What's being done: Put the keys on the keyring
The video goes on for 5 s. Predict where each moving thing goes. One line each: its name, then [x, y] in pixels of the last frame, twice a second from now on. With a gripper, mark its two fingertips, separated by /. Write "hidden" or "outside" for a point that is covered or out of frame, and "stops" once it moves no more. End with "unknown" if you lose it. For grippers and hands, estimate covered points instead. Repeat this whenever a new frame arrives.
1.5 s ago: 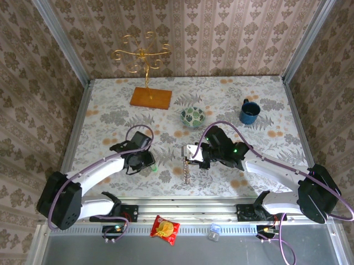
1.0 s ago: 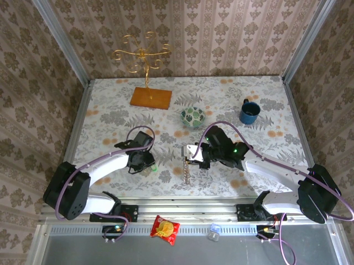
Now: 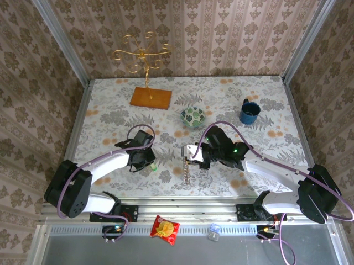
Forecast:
large metal keyring with keys: [186, 167] [185, 169] [184, 170] [183, 171] [182, 172] [181, 172] [181, 172] [181, 172] [181, 172] [180, 171] [179, 169]
green-capped key: [153, 167] [159, 164] [165, 161] [170, 158] [175, 162] [177, 164] [178, 165] [177, 166] [177, 166] [176, 165] [175, 163]
robot's left gripper: [150, 161]/[150, 161] [150, 156]/[150, 156] [157, 148]/[157, 148] [169, 157]/[169, 157] [174, 162]/[174, 163] [176, 163]/[176, 164] [177, 164]/[177, 165] [176, 165]/[176, 165] [175, 166]/[175, 166] [175, 164]/[174, 171] [168, 157]/[171, 166]
robot's right gripper: [186, 160]/[186, 160] [186, 160]/[186, 160] [185, 162]/[185, 162] [183, 164]/[183, 163] [182, 166]/[182, 166] [182, 167]/[182, 166] [181, 166]/[181, 166] [181, 166]/[181, 166] [180, 165]/[180, 165] [180, 163]/[180, 163] [180, 162]/[180, 162]

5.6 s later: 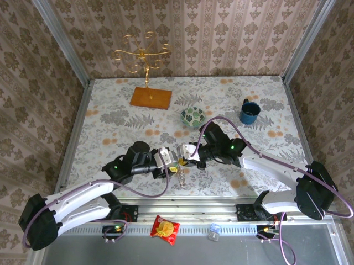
robot's left gripper: [173, 155]/[177, 167] [177, 164]/[177, 164] [178, 162]/[180, 168] [167, 163]/[169, 172] [174, 160]/[175, 164] [174, 161]/[175, 164] [175, 161]/[176, 164] [175, 163]/[176, 167] stops

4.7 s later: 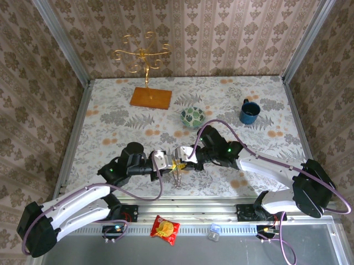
large metal keyring with keys: [176, 171] [176, 171] [176, 171] [176, 166] [173, 156] [166, 151] [162, 154] [161, 156] stops
green-capped key: [174, 167] [174, 167] [174, 167] [172, 160] [170, 156] hidden [164, 155] stops
robot's left gripper: [175, 165]/[176, 165] [175, 164]/[175, 164] [175, 163]/[175, 165] [176, 164]/[176, 164] [164, 140]/[164, 140] [164, 146]/[164, 146] [165, 149]/[165, 149] [164, 150]/[164, 150] [163, 150]/[163, 150] stops
robot's right gripper: [178, 166]/[178, 162] [179, 164]/[179, 164] [178, 164]/[178, 164] [178, 165]/[178, 164] [180, 167]/[180, 161] [165, 165]/[169, 157] [161, 159]/[166, 150] [164, 157]/[166, 154] [166, 156]/[166, 156] [166, 159]/[169, 154] [166, 162]/[169, 156]

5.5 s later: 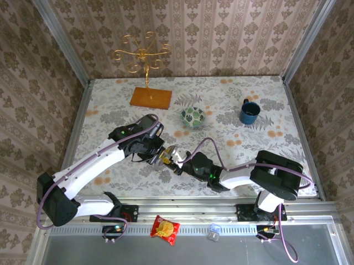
large metal keyring with keys: [160, 157] [161, 158] [164, 161] [169, 164] [172, 165] [173, 165] stops
green-capped key: [164, 158] [163, 158] [166, 158] [171, 159] [174, 161] [175, 162] stops
robot's left gripper: [162, 153]/[162, 152] [162, 152]/[162, 152] [144, 132]/[156, 132] [160, 147]/[162, 155] [169, 152]/[170, 158] [172, 156]/[172, 161] [173, 158]/[173, 158] stops
robot's right gripper: [163, 157]/[167, 152] [164, 153]/[164, 153] [168, 152]/[168, 152] [173, 154]/[173, 154] [176, 159]/[176, 159] [175, 158]/[175, 157] [175, 159]/[176, 153] [179, 159]/[180, 154] [179, 162]/[180, 156] [180, 160]/[180, 160] [179, 160]/[179, 160]

